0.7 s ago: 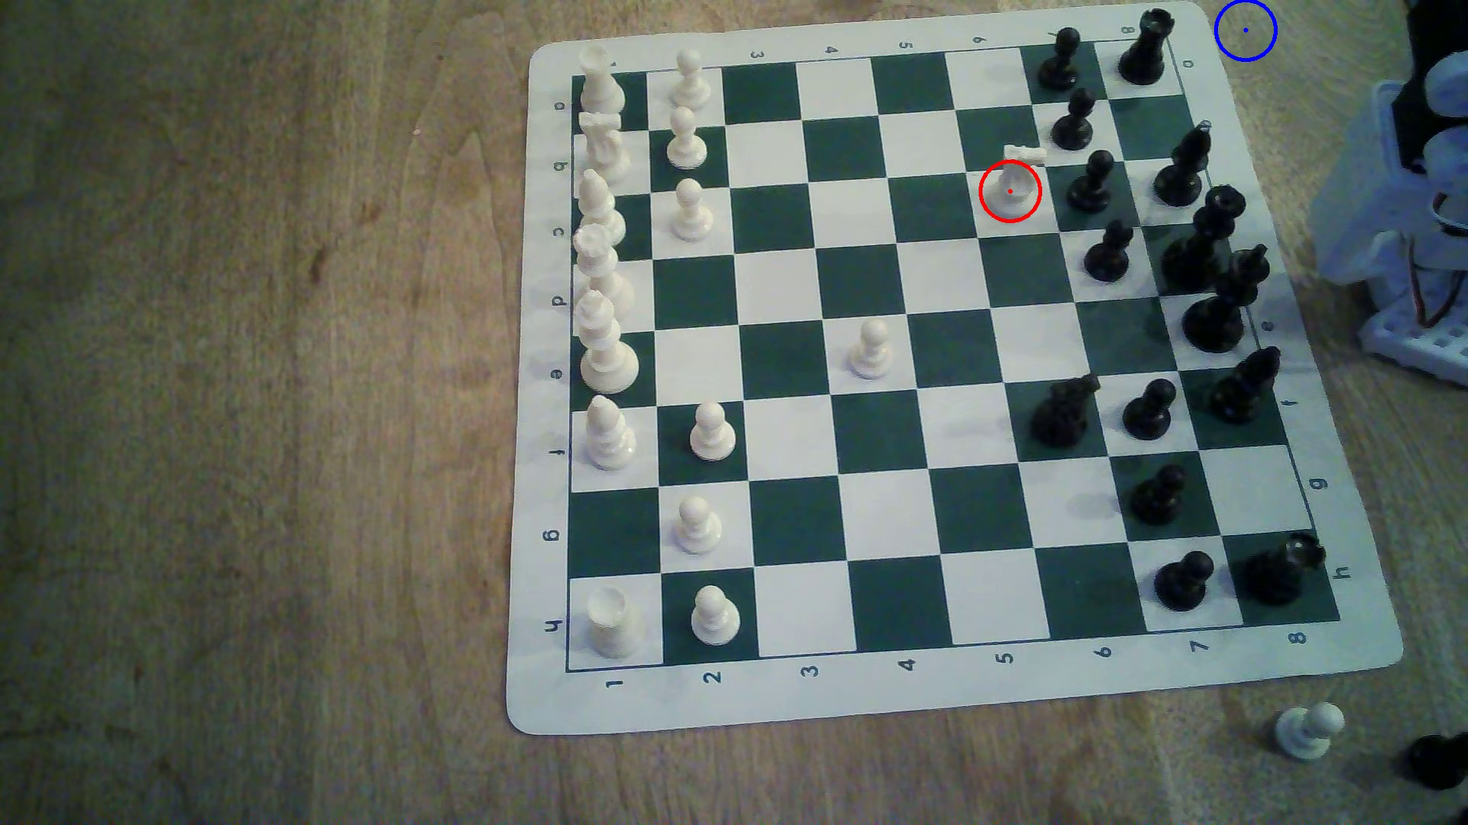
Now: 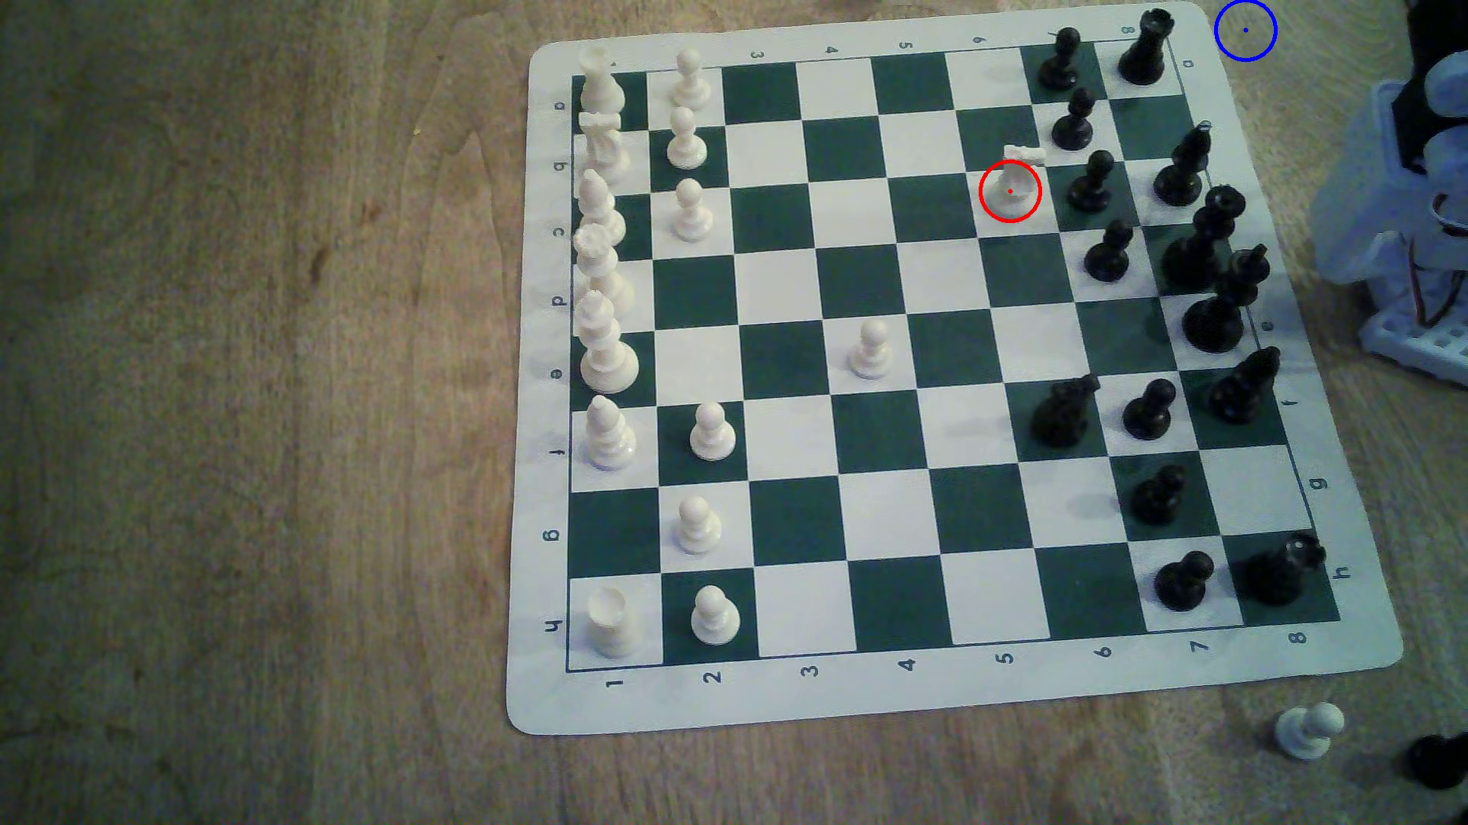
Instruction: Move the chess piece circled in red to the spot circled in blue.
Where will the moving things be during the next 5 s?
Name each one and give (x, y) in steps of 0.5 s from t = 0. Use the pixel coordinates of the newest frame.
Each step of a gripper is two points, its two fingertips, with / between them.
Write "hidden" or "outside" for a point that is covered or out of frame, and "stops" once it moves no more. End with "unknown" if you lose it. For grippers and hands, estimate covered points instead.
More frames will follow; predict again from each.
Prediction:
gripper: outside outside outside outside (1095, 37)/(1096, 52) (1204, 98)/(1206, 103) (1035, 105)/(1036, 138) (1029, 124)/(1031, 159) (1018, 141)/(1020, 176) (1012, 164)/(1014, 196) (1008, 172)/(1009, 189)

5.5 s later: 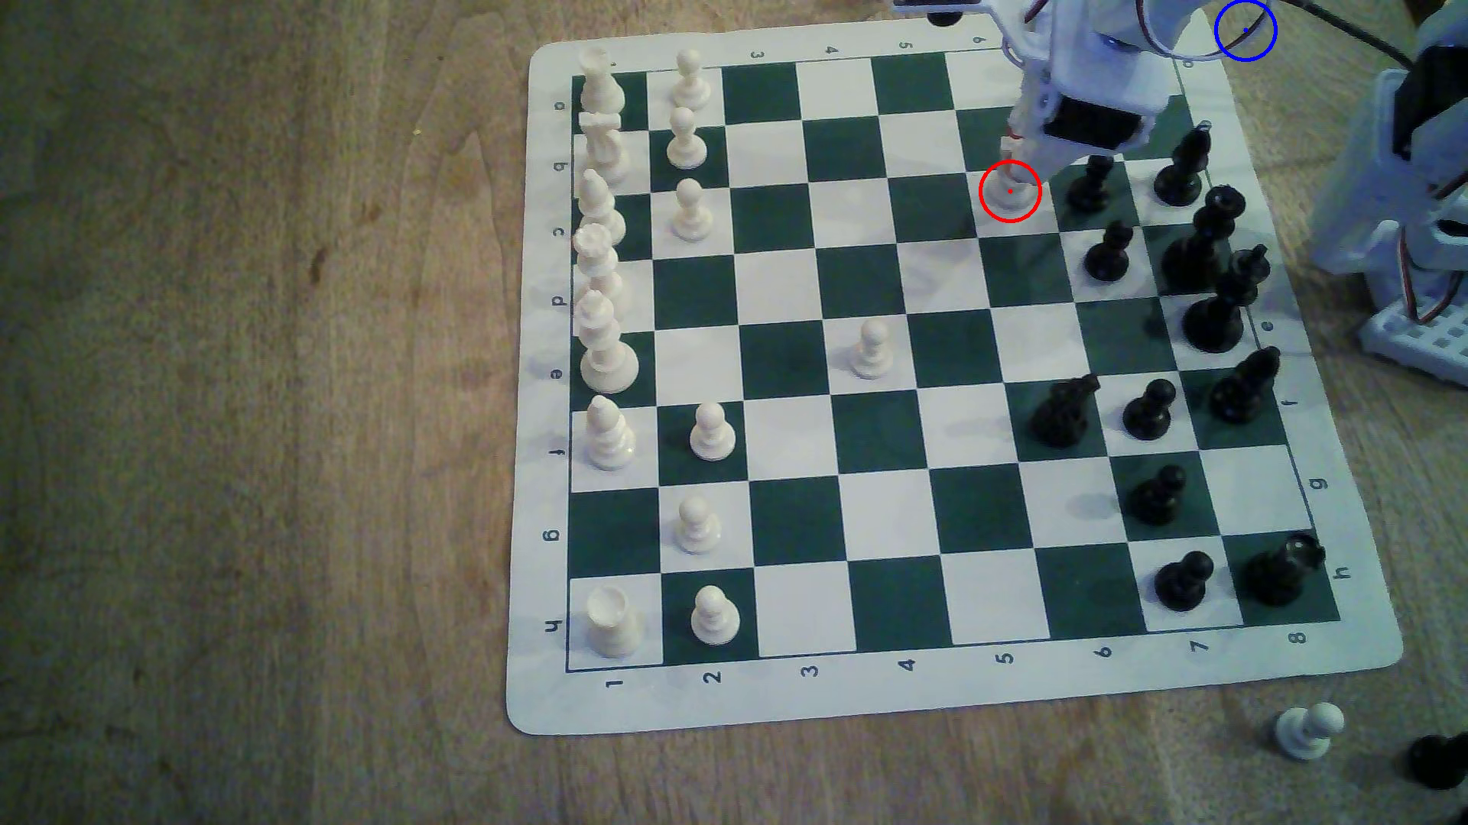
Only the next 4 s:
white knight chess piece: (1012, 174) (1007, 160) hidden hidden (1266, 2) (1255, 10) (1243, 17) stops
gripper: (1003, 170)/(1003, 175) (998, 99)/(998, 105) outside outside outside outside outside outside outside

